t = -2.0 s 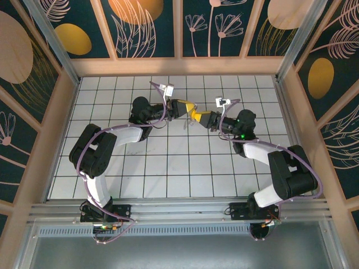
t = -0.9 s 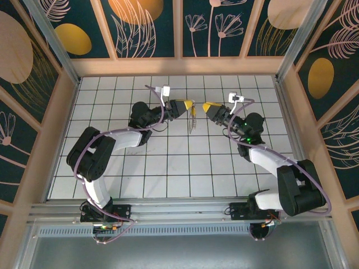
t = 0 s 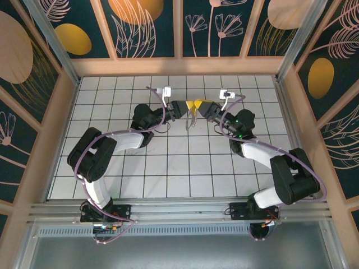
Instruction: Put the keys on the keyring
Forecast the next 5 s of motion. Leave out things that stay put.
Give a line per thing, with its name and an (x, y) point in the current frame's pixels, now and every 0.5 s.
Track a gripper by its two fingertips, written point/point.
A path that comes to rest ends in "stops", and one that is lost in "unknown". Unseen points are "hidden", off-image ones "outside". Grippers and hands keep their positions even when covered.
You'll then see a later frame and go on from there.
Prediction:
robot's left gripper: (193, 103)/(193, 103) (193, 103)/(193, 103) (193, 103)/(193, 103) (193, 103)/(193, 103) (185, 97)/(187, 98) (187, 94)/(189, 95) (189, 100)/(191, 102) (191, 103)/(192, 104) stops
robot's right gripper: (196, 101)/(197, 101) (196, 102)/(197, 102) (196, 102)/(196, 102) (196, 102)/(196, 102) (199, 102)/(199, 102) (195, 102)/(195, 102) (195, 103)/(195, 103) (195, 103)/(195, 103) (195, 103)/(195, 103) (206, 104)/(208, 103) (198, 114)/(200, 112)

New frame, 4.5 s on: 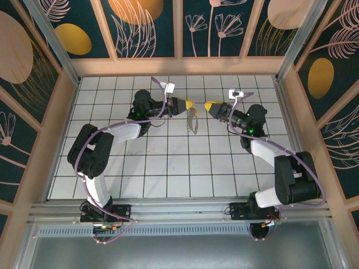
metal key holder with rings: (192, 120) (191, 120) (190, 119) (189, 118) (188, 117) (187, 116) (187, 117) (190, 119) stops
robot's right gripper: (206, 104)/(208, 103) (197, 114)/(200, 112) (195, 112)/(197, 111) (195, 112)/(195, 112) (191, 115)/(191, 115) (197, 118)/(200, 117) (209, 102)/(212, 102) (199, 99)/(200, 99) (197, 98)/(198, 98) (194, 99)/(195, 99) (194, 99)/(194, 99)

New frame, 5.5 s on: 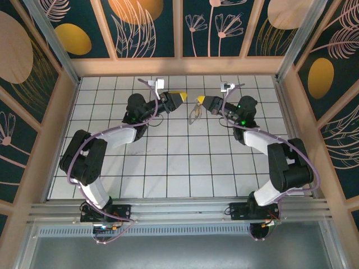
robot's left gripper: (184, 93)/(186, 95) (189, 98)/(191, 100) (191, 99)/(192, 100) (193, 100)/(194, 101) (193, 101)/(193, 101) (194, 100)/(194, 100) (193, 101)/(194, 101) (193, 99)/(193, 99) stops
robot's right gripper: (199, 97)/(199, 97) (196, 97)/(196, 97) (195, 98)/(195, 98) (194, 99)/(194, 99) (194, 98)/(194, 98) (196, 96)/(197, 96) (204, 107)/(206, 107) (197, 110)/(200, 109) (193, 109)/(195, 109) (194, 113)/(196, 112) (199, 108)/(202, 106)

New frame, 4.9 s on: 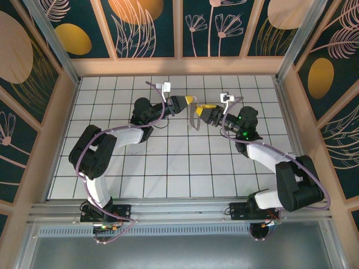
metal key holder with rings: (194, 117) (192, 116) (192, 114) (183, 115) (183, 110) (186, 113) (191, 115) (186, 113) (185, 112) stops
robot's left gripper: (192, 98)/(192, 98) (192, 98)/(192, 98) (192, 98)/(192, 98) (192, 98)/(192, 98) (191, 97)/(191, 97) (191, 97)/(191, 97) (191, 97)/(191, 97) (191, 97)/(191, 97) (191, 96)/(191, 96) (186, 94)/(188, 95) (187, 89)/(189, 91)
robot's right gripper: (198, 108)/(201, 107) (198, 109)/(201, 107) (196, 109)/(196, 109) (191, 112)/(192, 111) (190, 111)/(190, 111) (204, 110)/(207, 109) (202, 98)/(203, 98) (196, 96)/(197, 97) (195, 96)/(195, 96) (198, 92)/(198, 92) (195, 93)/(195, 93)

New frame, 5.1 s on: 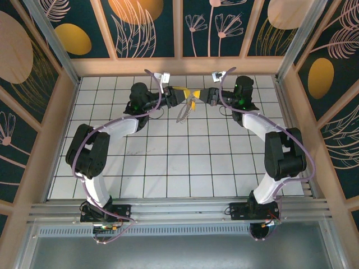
metal key holder with rings: (185, 110) (191, 110) (191, 109) (185, 112) (189, 111) (193, 110) (194, 113) (190, 112) (189, 108) (187, 106) (187, 105)
robot's right gripper: (195, 93)/(195, 93) (194, 93)/(194, 93) (192, 94)/(193, 94) (193, 94)/(193, 94) (193, 93)/(193, 93) (193, 92)/(194, 92) (204, 101)/(206, 102) (195, 108)/(199, 107) (194, 105)/(196, 105) (193, 108)/(193, 108) (189, 107)/(189, 107)

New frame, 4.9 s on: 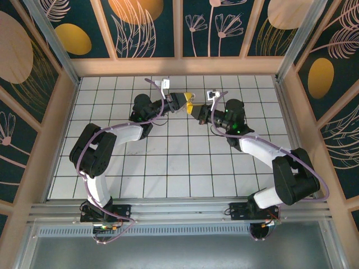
metal key holder with rings: (186, 105) (189, 107) (191, 109) (191, 110) (191, 110) (192, 112) stops
yellow key: (190, 106) (191, 105) (192, 104) (193, 104) (194, 105) (195, 103) stops
robot's right gripper: (189, 107)/(189, 107) (197, 112)/(201, 112) (206, 101)/(209, 101) (200, 93)/(201, 93) (196, 94)/(197, 94) (196, 93)/(196, 93) (197, 93)/(197, 93) (196, 96)/(196, 96) (195, 96)/(195, 96) (196, 95)/(196, 95) (202, 105)/(205, 104)

